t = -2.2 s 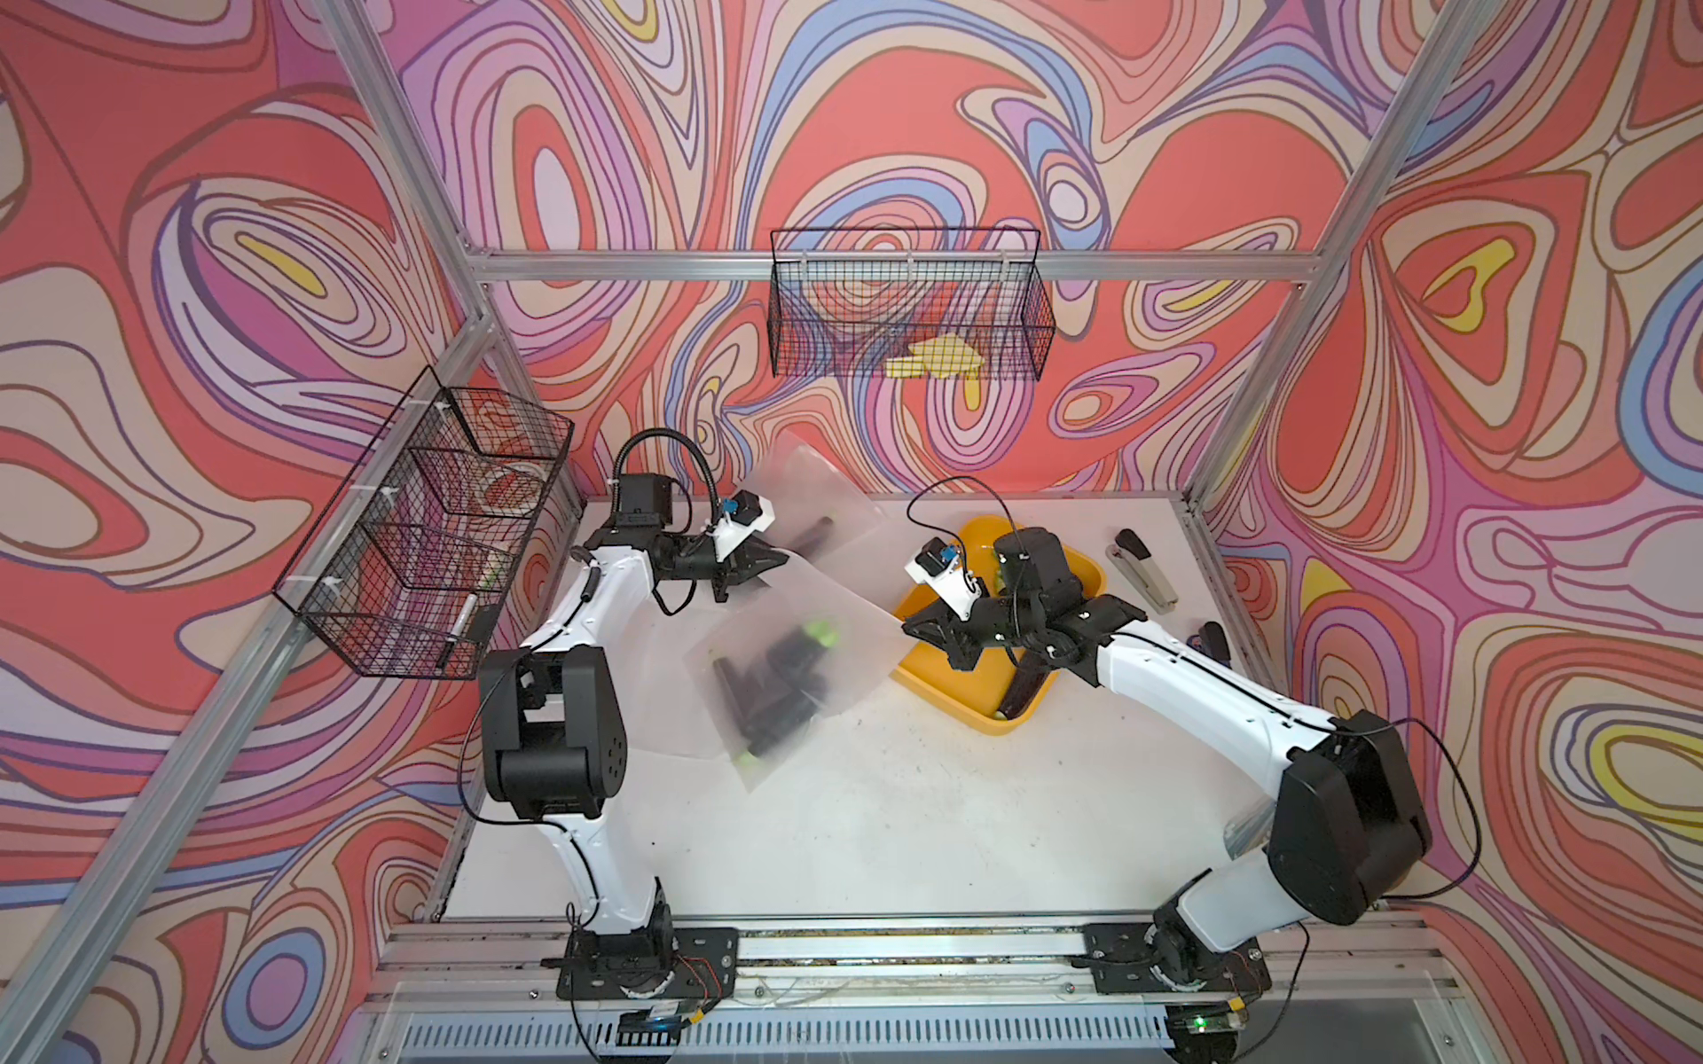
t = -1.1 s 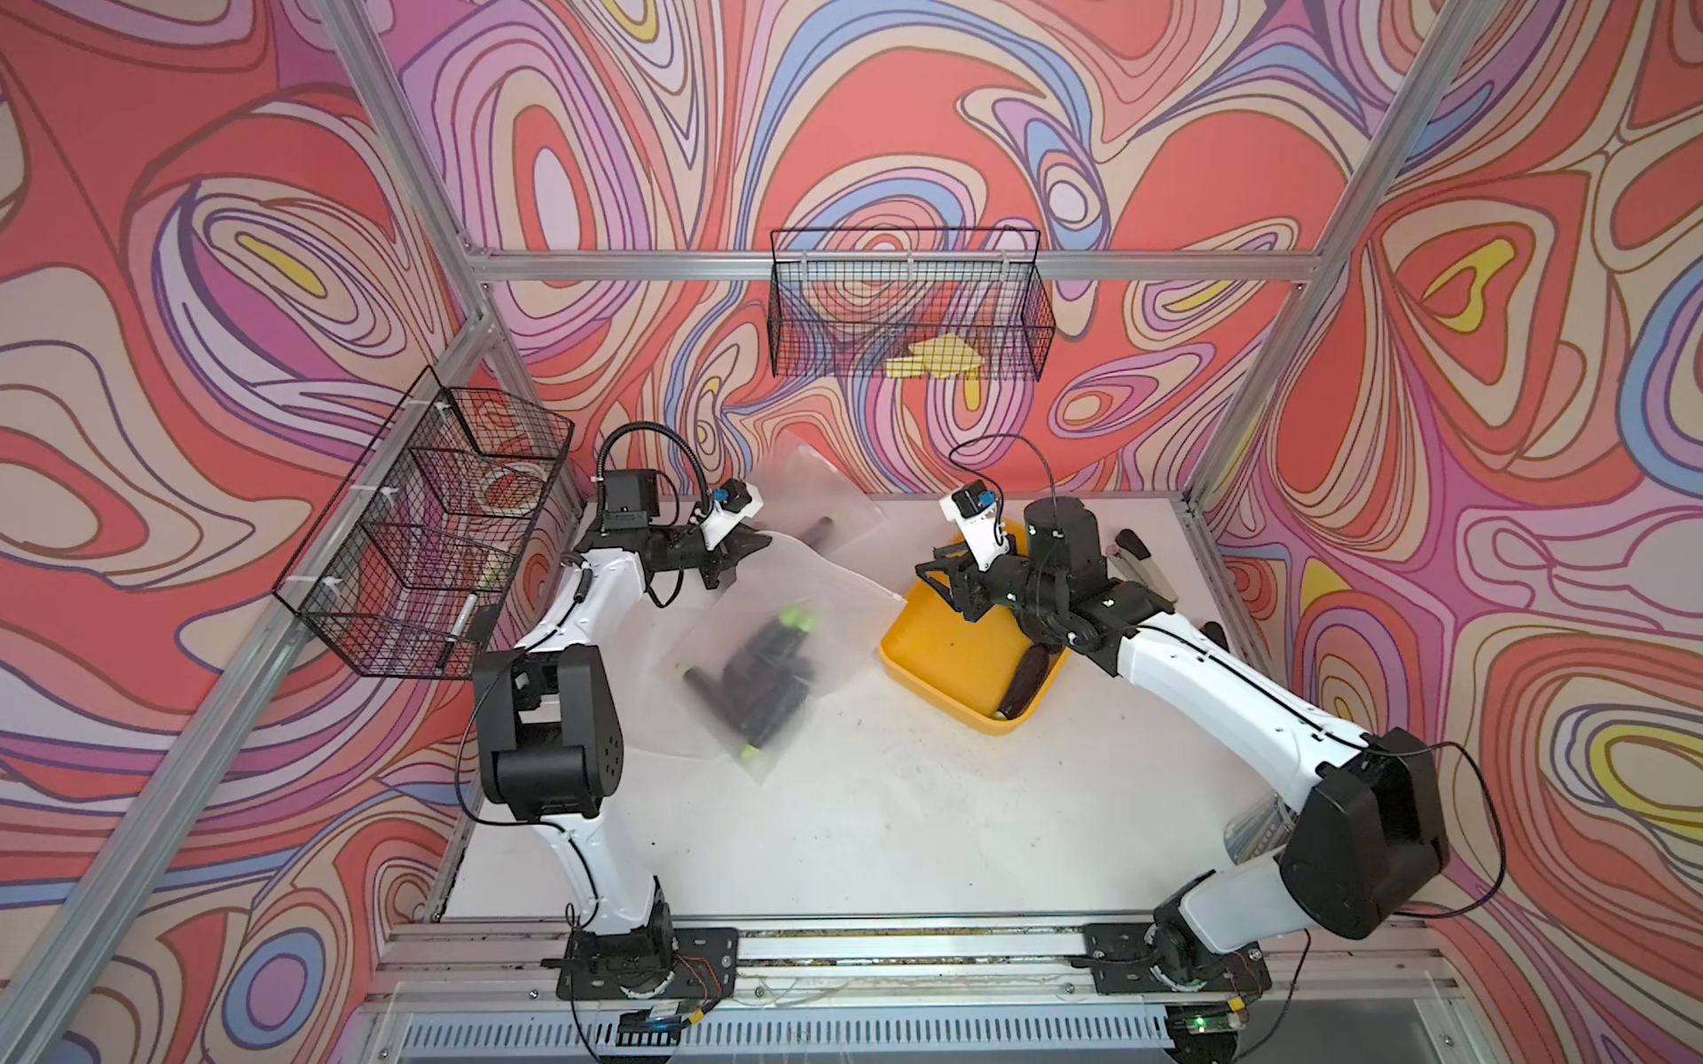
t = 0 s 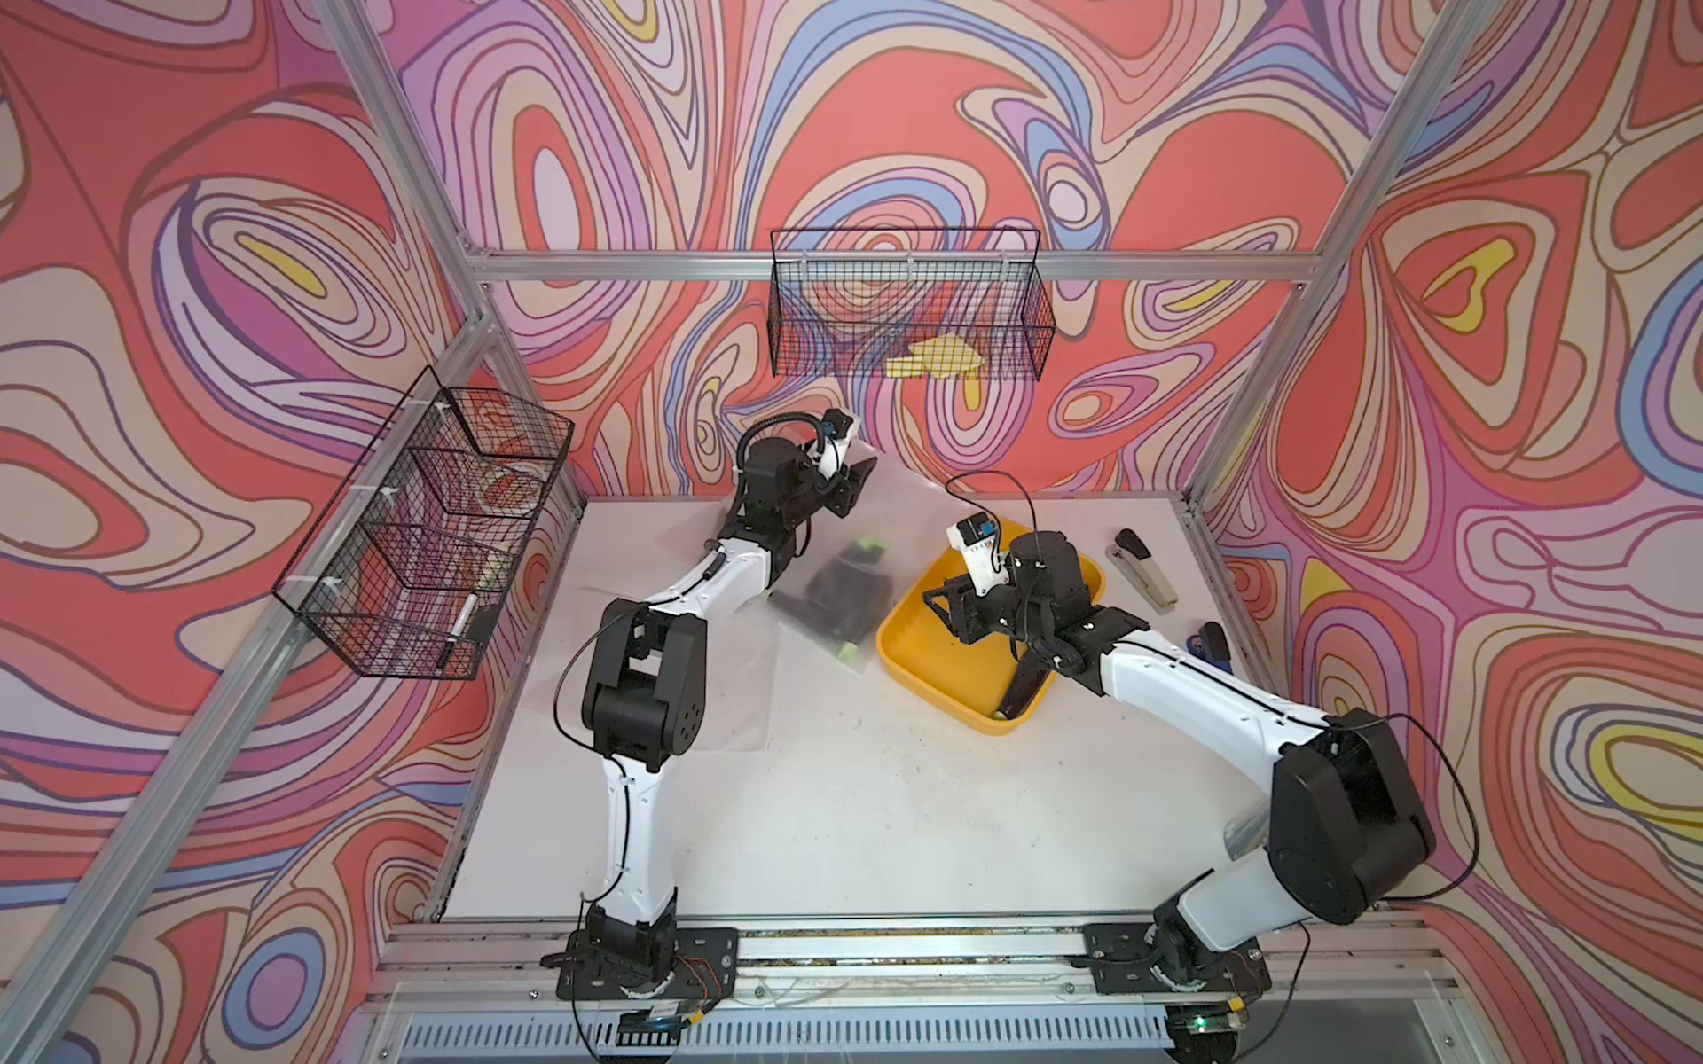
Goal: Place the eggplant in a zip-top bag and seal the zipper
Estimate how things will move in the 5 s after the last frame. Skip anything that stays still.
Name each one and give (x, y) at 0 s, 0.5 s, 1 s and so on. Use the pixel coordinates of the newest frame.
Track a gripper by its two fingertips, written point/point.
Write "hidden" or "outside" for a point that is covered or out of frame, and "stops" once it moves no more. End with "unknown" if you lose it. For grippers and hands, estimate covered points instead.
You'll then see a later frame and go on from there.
pre-filled zip-top bag: (857, 569) (857, 580) (862, 591) (863, 590) (866, 589) (873, 593) (880, 598) stops
yellow tray: (990, 625) (990, 625) (990, 625) (1000, 633) (1020, 650) stops
purple eggplant: (1022, 686) (1022, 686) (1022, 686) (1035, 692) (1055, 700) (1020, 691) (986, 681) (958, 673) stops
robot's left gripper: (851, 443)/(875, 459) (821, 484)/(840, 489) (869, 573)/(887, 579) (846, 557)/(866, 563) (859, 567)/(875, 572) (895, 590)/(909, 592) (905, 589)/(920, 590) (839, 529)/(857, 529) (754, 689)/(785, 687) (753, 695)/(781, 690) (757, 665)/(780, 660)
robot's right gripper: (925, 596)/(944, 587) (961, 604)/(984, 602) (1051, 634)/(1080, 643) (1061, 655)/(1068, 658) (1105, 662)/(1110, 664) (1116, 642)/(1123, 644) (1117, 661)/(1127, 664) (1116, 657)/(1133, 663) (966, 621)/(992, 619) (953, 618)/(979, 616) (949, 620)/(974, 618)

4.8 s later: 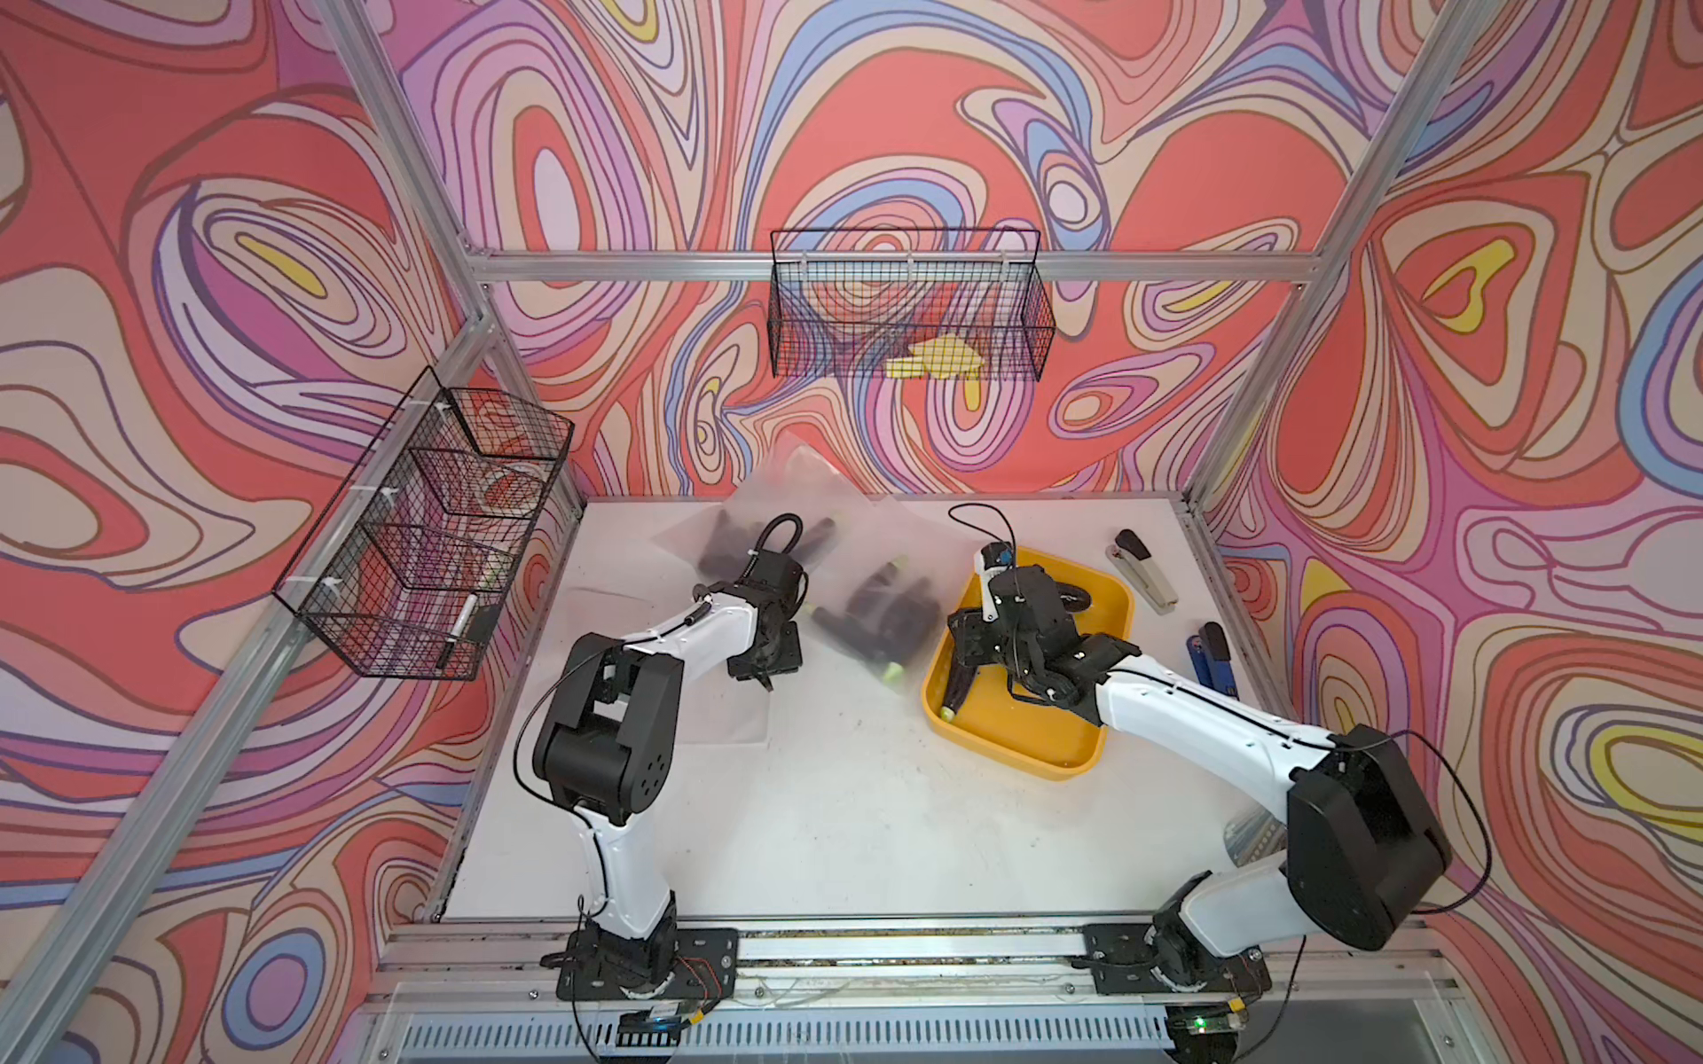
clear zip-top bag: (660, 668) (660, 668) (656, 675) (694, 700) (717, 711) (725, 712) stops
robot's left gripper: (757, 667)/(784, 663) (760, 668)/(772, 666) (767, 672)/(768, 672) (776, 694)/(777, 694) (803, 697)/(804, 697) (805, 698)/(806, 697) (804, 697)/(805, 697) (801, 698)/(802, 698) (797, 698)/(798, 697) (782, 703)/(788, 701) (768, 711)/(789, 704)
robot's right gripper: (949, 620)/(974, 618) (949, 620)/(974, 618) (949, 621)/(973, 619) (903, 628)/(925, 623) (810, 679)/(827, 673) (809, 692)/(821, 690) (802, 699)/(820, 696) (793, 686)/(818, 683) (804, 676)/(815, 675) (812, 691)/(813, 691) (792, 697)/(792, 697)

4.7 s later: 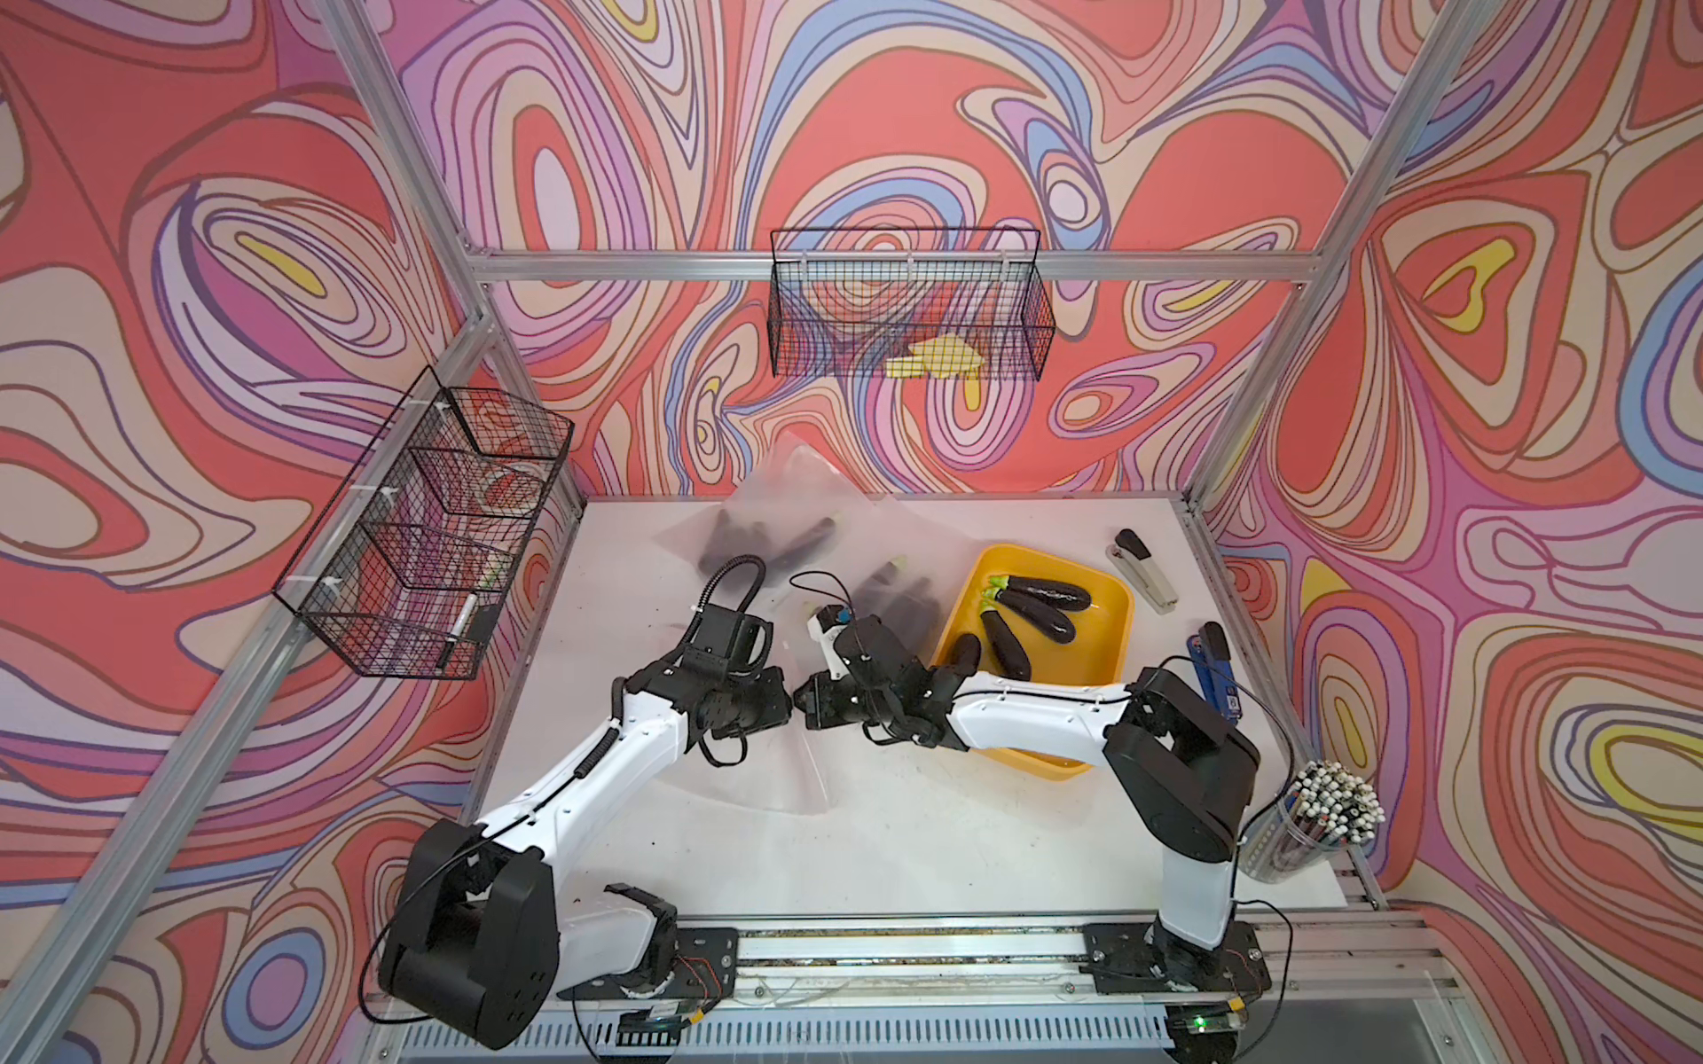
clear zip-top bag: (729, 724) (729, 726) (732, 721) (719, 724) (681, 740) (691, 747) (717, 745) (729, 745) (729, 745) (736, 745) (746, 744)
purple eggplant: (958, 673) (958, 673) (958, 673) (958, 673) (958, 673) (958, 673) (958, 673) (962, 677) (973, 675) (912, 694) (855, 718)
robot's left gripper: (773, 711)/(791, 705) (778, 714)/(799, 706) (781, 731)/(802, 725) (766, 725)/(767, 725) (728, 725)/(729, 725) (785, 740)/(786, 740) (808, 741)/(809, 741) (813, 742)/(814, 742) (814, 739)/(815, 739) (817, 739)/(818, 739) (830, 754)/(831, 754)
robot's right gripper: (794, 698)/(794, 698) (793, 696)/(793, 696) (795, 695)/(795, 695) (798, 695)/(798, 695) (756, 690)/(758, 689) (815, 725)/(830, 723) (875, 642)/(898, 644) (957, 674)/(988, 685) (954, 691)/(971, 697) (920, 650)/(936, 652) (838, 736)/(848, 739)

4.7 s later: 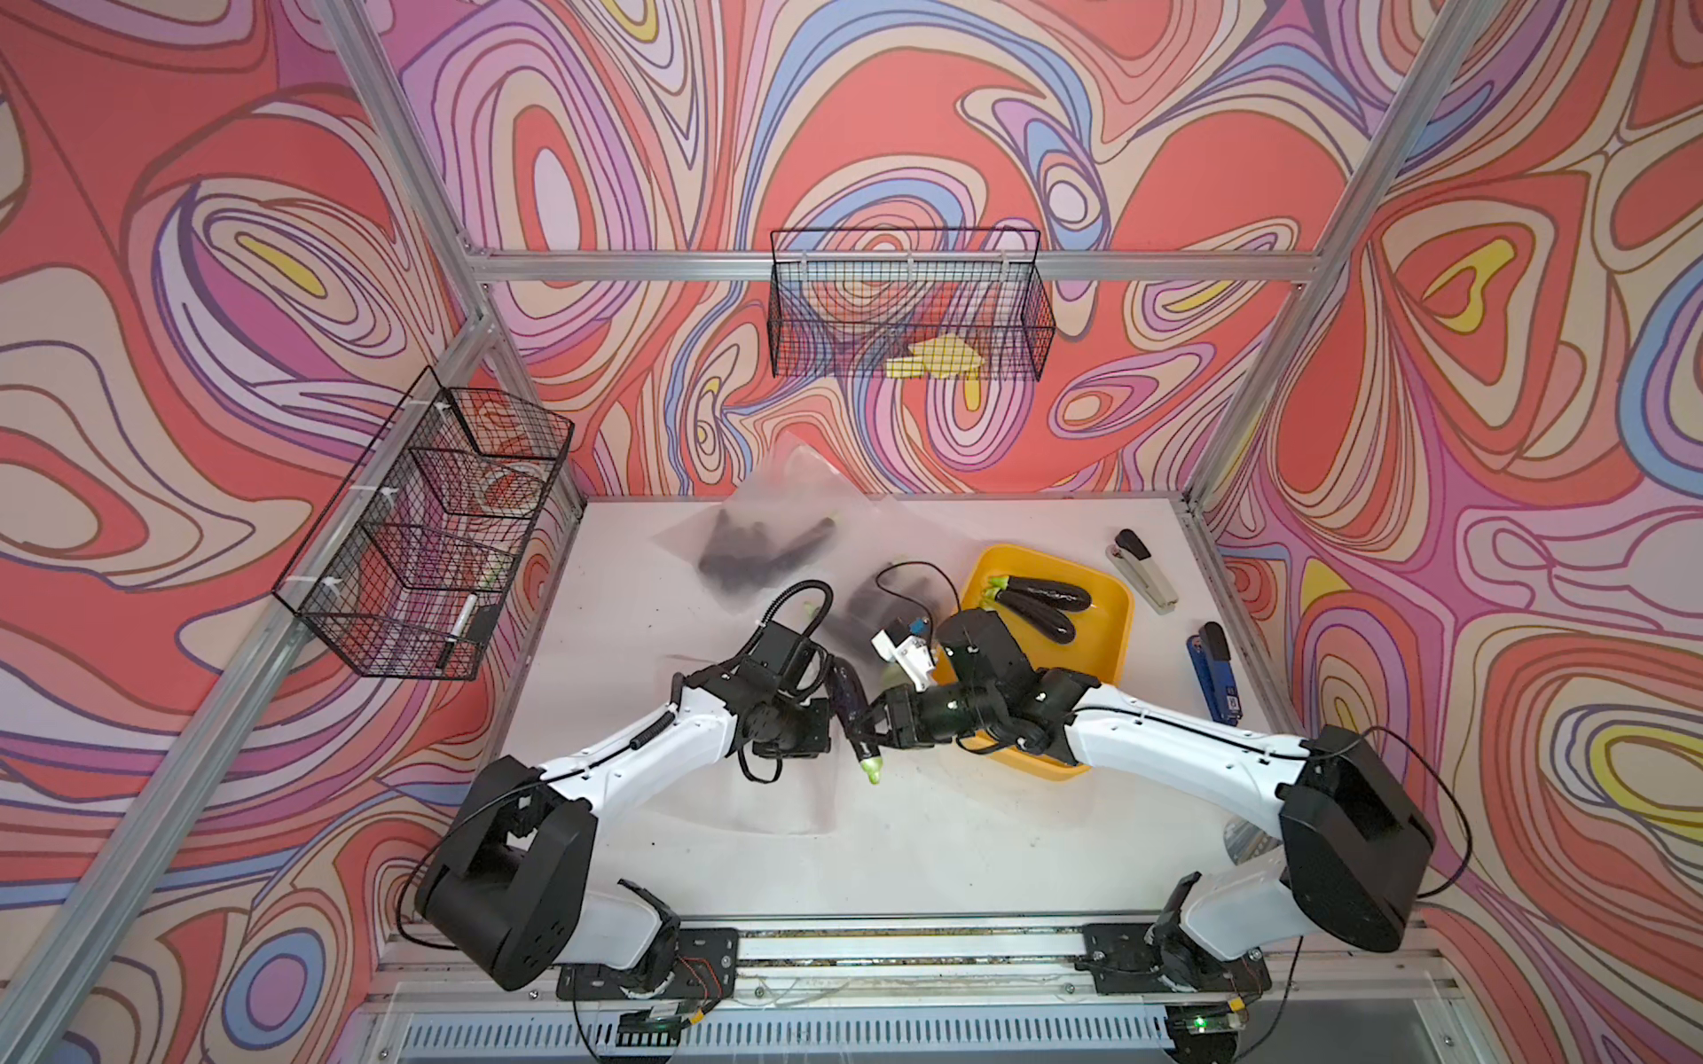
purple eggplant: (854, 716) (855, 721) (856, 726) (857, 731) (814, 729) (820, 737) (820, 733) (817, 737) (822, 731) (806, 753) (790, 779)
purple eggplant: hidden hidden hidden (1001, 641) hidden (995, 641) (1001, 633) (934, 614) (876, 747) (854, 716) (846, 726)
robot's right gripper: (849, 730)/(861, 731) (837, 740)/(847, 744) (848, 753)/(860, 758) (846, 735)/(861, 739) (843, 682)/(870, 690) (984, 664)/(1018, 668) (998, 658)/(1020, 658) (940, 655)/(957, 652) (885, 772)/(899, 772) (852, 732)/(869, 738) (830, 736)/(865, 741)

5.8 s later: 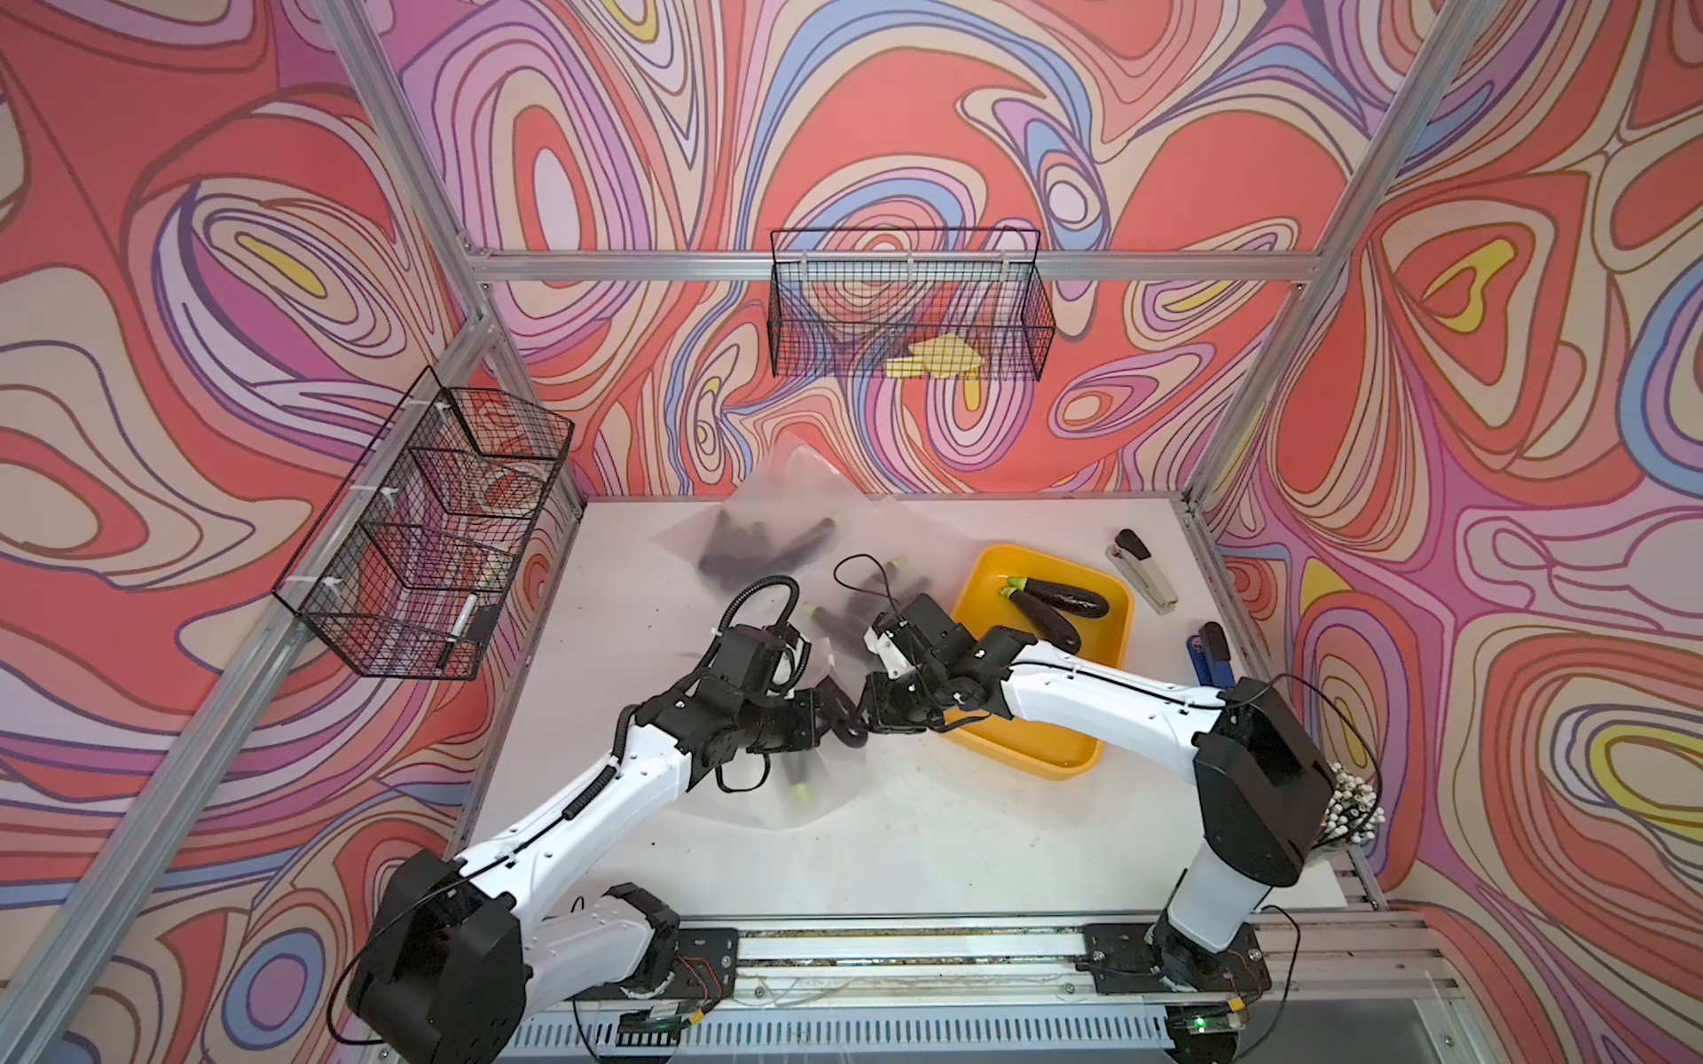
purple eggplant: (796, 755) (801, 754) (798, 751) (785, 747) (768, 766) (764, 766) (763, 766) (760, 762) (767, 755) stops
purple eggplant: (835, 708) (835, 706) (826, 713) (801, 734) (787, 756) (782, 758) (782, 758) (781, 754) (785, 750) stops
purple eggplant: (1043, 620) (1043, 620) (1043, 620) (1043, 620) hidden (1042, 618) (1024, 606) (955, 605) (884, 695) (853, 696) (842, 694)
robot's right gripper: (852, 723)/(867, 723) (829, 723)/(848, 725) (840, 716)/(849, 717) (817, 723)/(837, 723) (950, 594)/(986, 599) (1042, 630)/(1084, 635) (1039, 639)/(1067, 641) (951, 656)/(974, 650) (909, 742)/(930, 735) (880, 734)/(905, 728) (853, 727)/(880, 725)

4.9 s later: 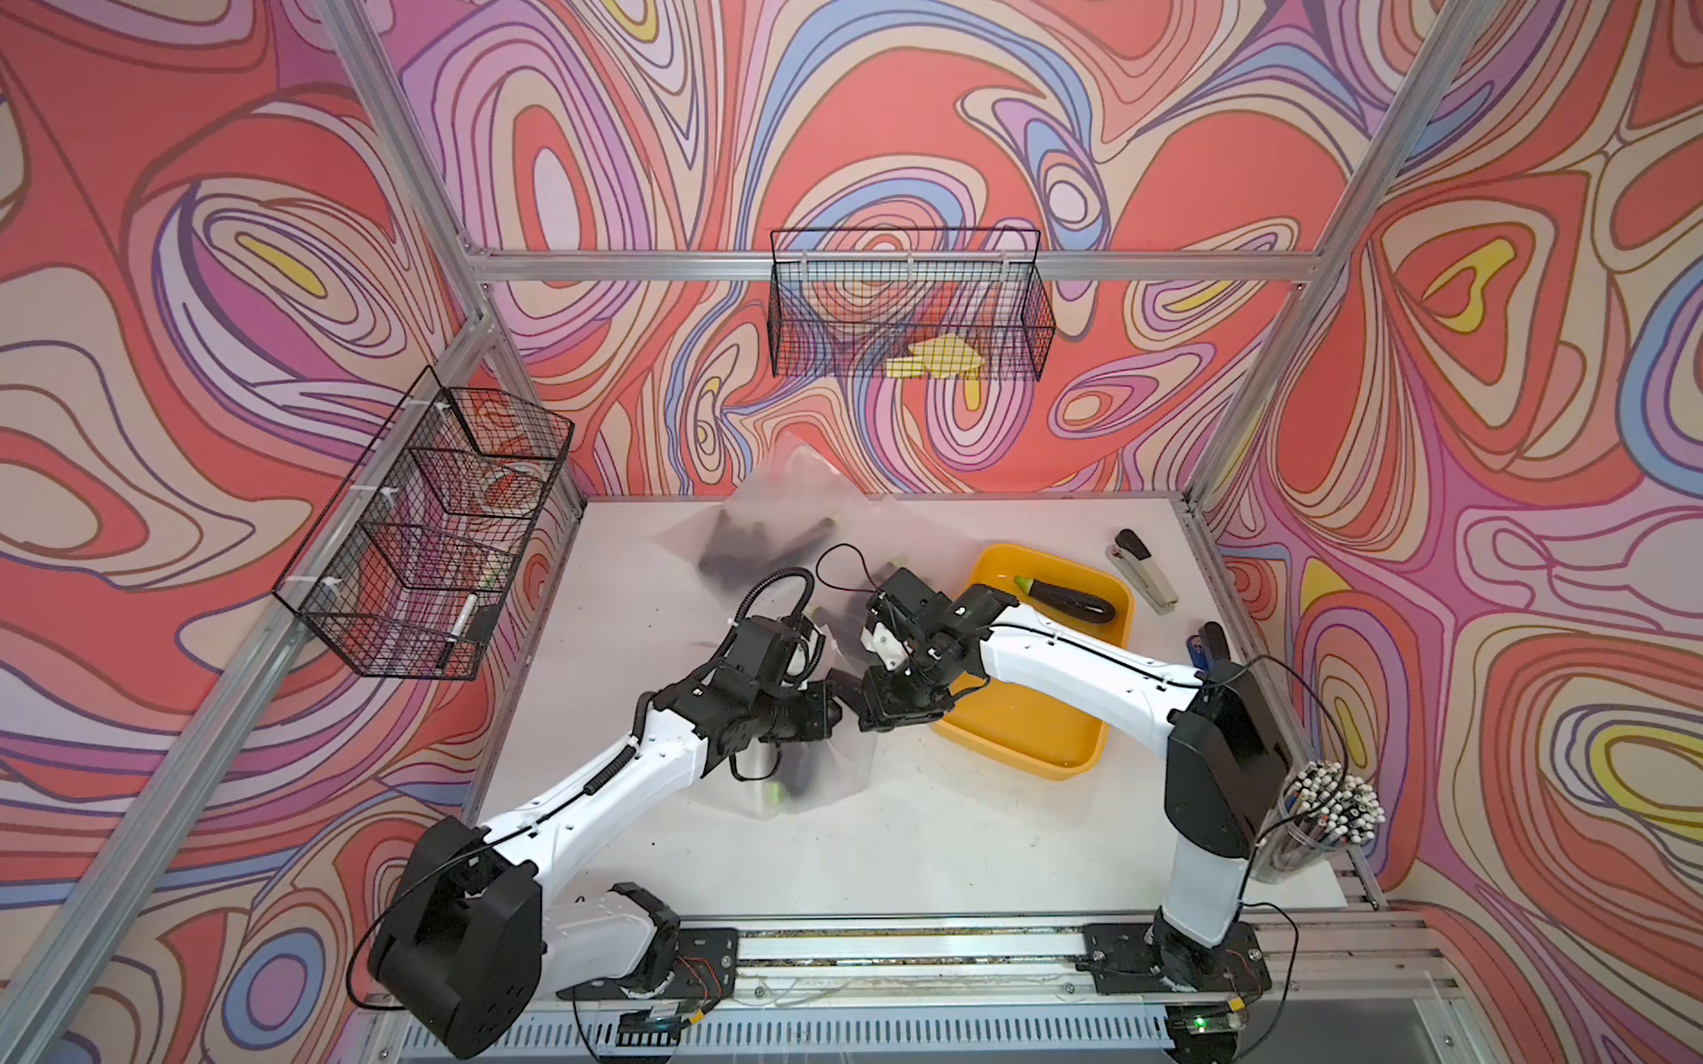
robot's right gripper: (862, 727)/(889, 724) (842, 747)/(873, 745) (842, 732)/(875, 732) (853, 724)/(872, 724) (827, 721)/(852, 722) (986, 601)/(1026, 604) (1065, 588)/(1108, 590) (1041, 597)/(1078, 607) (1024, 598)/(1075, 613) (1028, 619)/(1071, 629) (1035, 629)/(1059, 634)

